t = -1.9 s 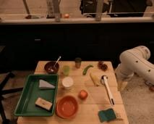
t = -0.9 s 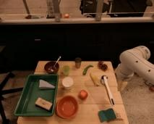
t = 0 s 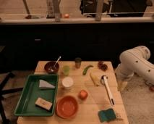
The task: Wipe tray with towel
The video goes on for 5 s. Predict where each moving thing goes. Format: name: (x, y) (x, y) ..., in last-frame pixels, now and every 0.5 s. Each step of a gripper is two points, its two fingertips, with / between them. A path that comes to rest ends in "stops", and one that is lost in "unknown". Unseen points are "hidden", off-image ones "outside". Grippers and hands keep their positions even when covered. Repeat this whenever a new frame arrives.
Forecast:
robot's right gripper: (119, 91)/(114, 73) (119, 91)/(114, 73) (119, 91)/(114, 73) (119, 91)/(114, 73) (118, 91)/(113, 73) (117, 91)/(113, 73) (117, 91)/(112, 73) (117, 91)/(112, 73) (117, 91)/(112, 73) (110, 92)/(106, 74) (99, 93)/(95, 74)

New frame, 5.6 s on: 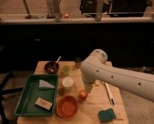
robot's right gripper: (86, 93)/(82, 74) (82, 93)/(78, 74) (82, 93)/(78, 74) (71, 94)/(66, 75) (54, 94)/(49, 76) (48, 95)/(46, 77) (43, 95)/(42, 78) (43, 96)/(42, 78) (45, 96)/(46, 78) (43, 95)/(45, 78) (41, 95)/(43, 79)

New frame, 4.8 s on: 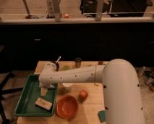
folded grey towel: (46, 85) (46, 85) (46, 85) (46, 85) (45, 86) (45, 85) (44, 84) (40, 85) (44, 87) (47, 87) (41, 87)
robot's right gripper: (41, 95)/(43, 78) (42, 95)/(44, 80) (42, 94)/(44, 79) (44, 93)/(45, 82) (44, 89)/(45, 86) (45, 87)/(45, 86) (45, 84)/(45, 84) (38, 85)/(38, 85) (43, 88)/(43, 87) (48, 87)/(48, 87) (40, 87)/(40, 87)

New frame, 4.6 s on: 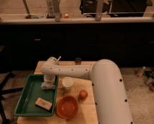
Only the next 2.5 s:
folded grey towel: (48, 86) (39, 87) (43, 88) (46, 89) (45, 88) (41, 89)
robot's right gripper: (47, 87)/(47, 86) (38, 88)/(38, 87) (41, 91)/(41, 90) (47, 90)/(47, 90) (44, 88)/(44, 88) (44, 89)/(44, 88)

